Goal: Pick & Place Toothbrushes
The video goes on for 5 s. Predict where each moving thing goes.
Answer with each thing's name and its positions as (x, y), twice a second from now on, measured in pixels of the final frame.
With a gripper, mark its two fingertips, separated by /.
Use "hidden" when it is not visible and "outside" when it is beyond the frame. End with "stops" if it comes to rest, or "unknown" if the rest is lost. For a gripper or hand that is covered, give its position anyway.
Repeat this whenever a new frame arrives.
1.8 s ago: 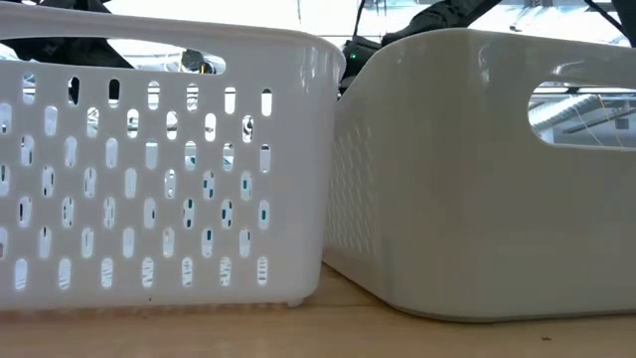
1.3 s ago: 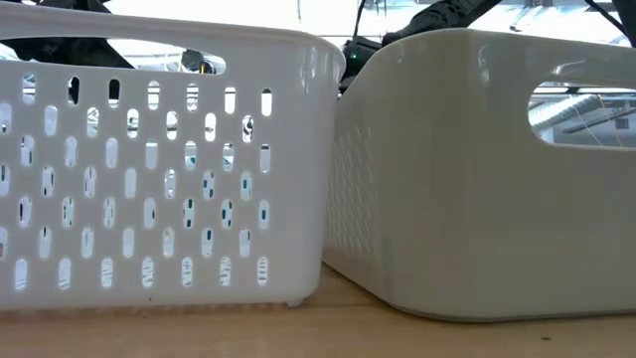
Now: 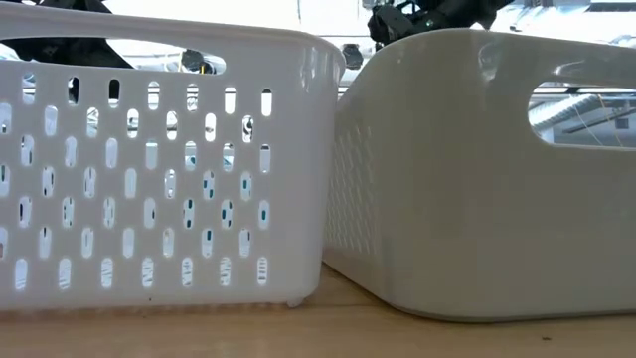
right gripper: (383, 89)/(412, 89) (386, 111)/(420, 111) (399, 143)/(437, 143) (407, 158)/(447, 158) (407, 155)/(447, 155) (431, 127)/(477, 127) (527, 134)/(556, 124) (566, 75)/(616, 75) (571, 75)/(621, 75) (568, 153)/(628, 153) (568, 218)/(631, 218)

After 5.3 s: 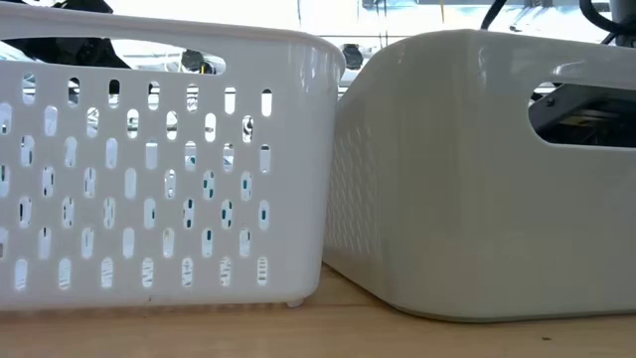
wrapped orange and white toothbrush: hidden hidden hidden (579, 38) (508, 41) (534, 77) (557, 122) hidden hidden hidden hidden
left gripper: (149, 114)/(129, 119) (149, 114)/(129, 119) (149, 114)/(129, 119) (149, 114)/(129, 119) (149, 114)/(129, 119) (149, 114)/(129, 119) (149, 114)/(129, 119) (149, 114)/(129, 119) (149, 114)/(129, 119) (151, 109)/(132, 114) (162, 80)/(145, 85)
right gripper: (571, 254)/(631, 254) (591, 259)/(611, 259) (566, 145)/(586, 143) (530, 55)/(550, 51) (454, 52)/(474, 50) (467, 88)/(490, 88) (481, 134)/(527, 131) (447, 125)/(503, 122) (397, 92)/(447, 93) (355, 68)/(398, 71) (344, 79)/(383, 78)

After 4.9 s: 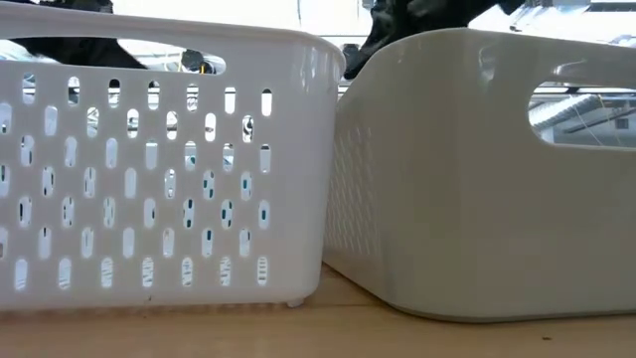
left gripper: (161, 87)/(144, 92) (164, 52)/(149, 57) (162, 58)/(147, 64) (185, 64)/(157, 72) (188, 65)/(158, 72) (192, 67)/(160, 73) (201, 69)/(165, 76) (209, 72)/(171, 80) (226, 94)/(193, 104) (238, 115)/(207, 127) (226, 134)/(192, 142)
right gripper: (345, 79)/(383, 78) (343, 80)/(383, 78) (383, 99)/(417, 99) (402, 144)/(437, 144) (400, 164)/(434, 164) (397, 179)/(430, 179) (392, 182)/(421, 182) (388, 184)/(412, 184) (393, 187)/(415, 187) stops

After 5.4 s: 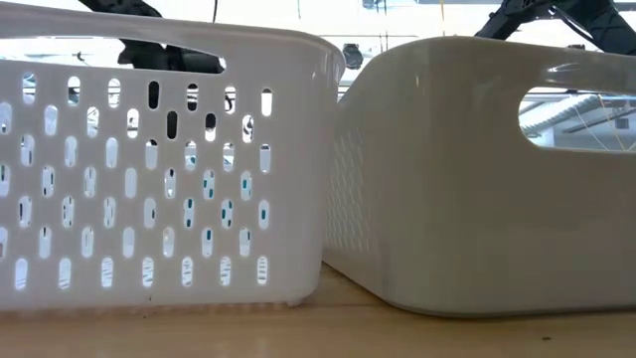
white perforated basket: (154, 162) (154, 162) (154, 162) (154, 162) (154, 162) (154, 162) (154, 162) (154, 162) (154, 162) (169, 162) (199, 164)
beige plastic basket: (489, 180) (489, 180) (489, 180) (489, 180) (489, 180) (489, 180) (489, 180) (489, 180) (489, 180) (495, 180) (519, 182)
left gripper: (217, 149)/(179, 154) (215, 169)/(176, 172) (214, 184)/(174, 187) (214, 184)/(174, 187) (212, 184)/(172, 187) (230, 186)/(194, 188) (253, 188)/(220, 190) (268, 189)/(238, 191) stops
right gripper: (397, 189)/(417, 189) (397, 189)/(417, 189) (397, 189)/(417, 189) (397, 189)/(417, 189) (397, 189)/(417, 189) (397, 189)/(417, 189) (397, 189)/(417, 189) (397, 189)/(417, 189) (397, 189)/(417, 189) (391, 182)/(410, 182) (383, 175)/(402, 175)

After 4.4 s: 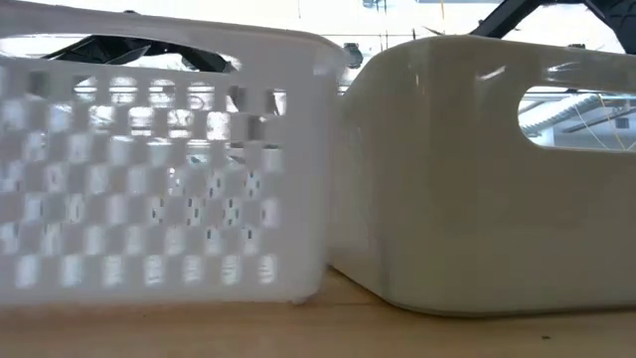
white perforated basket: (162, 162) (199, 164) (199, 164) (199, 164) (199, 164) (199, 164) (223, 167) stops
beige plastic basket: (489, 180) (519, 182) (519, 182) (519, 182) (519, 182) (519, 182) (524, 183) stops
left gripper: (270, 189)/(240, 191) (273, 189)/(240, 191) (273, 189)/(240, 191) (278, 189)/(244, 191) (280, 189)/(248, 191) (283, 189)/(250, 191) (283, 191)/(257, 191) (268, 175)/(250, 175) (252, 142)/(239, 143) (243, 122)/(231, 124) (235, 106)/(225, 109)
right gripper: (393, 184)/(412, 184) (383, 174)/(402, 174) (383, 179)/(402, 179) (383, 179)/(402, 179) (383, 179)/(402, 179) (383, 179)/(402, 179) (385, 177)/(405, 177) (383, 171)/(407, 171) (379, 173)/(403, 173) (351, 170)/(375, 172) (317, 166)/(341, 170)

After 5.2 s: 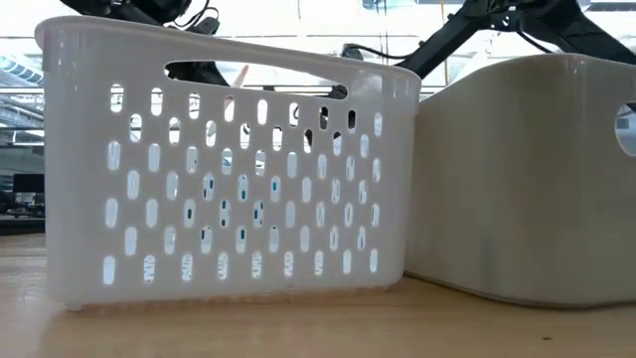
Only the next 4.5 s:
left gripper: (233, 99)/(223, 102) (233, 99)/(223, 102) (233, 99)/(223, 102) (233, 99)/(223, 102) (233, 99)/(223, 102) (189, 138)/(178, 141) (181, 148)/(162, 151) (182, 151)/(152, 154) (183, 154)/(145, 157) (183, 152)/(145, 155)

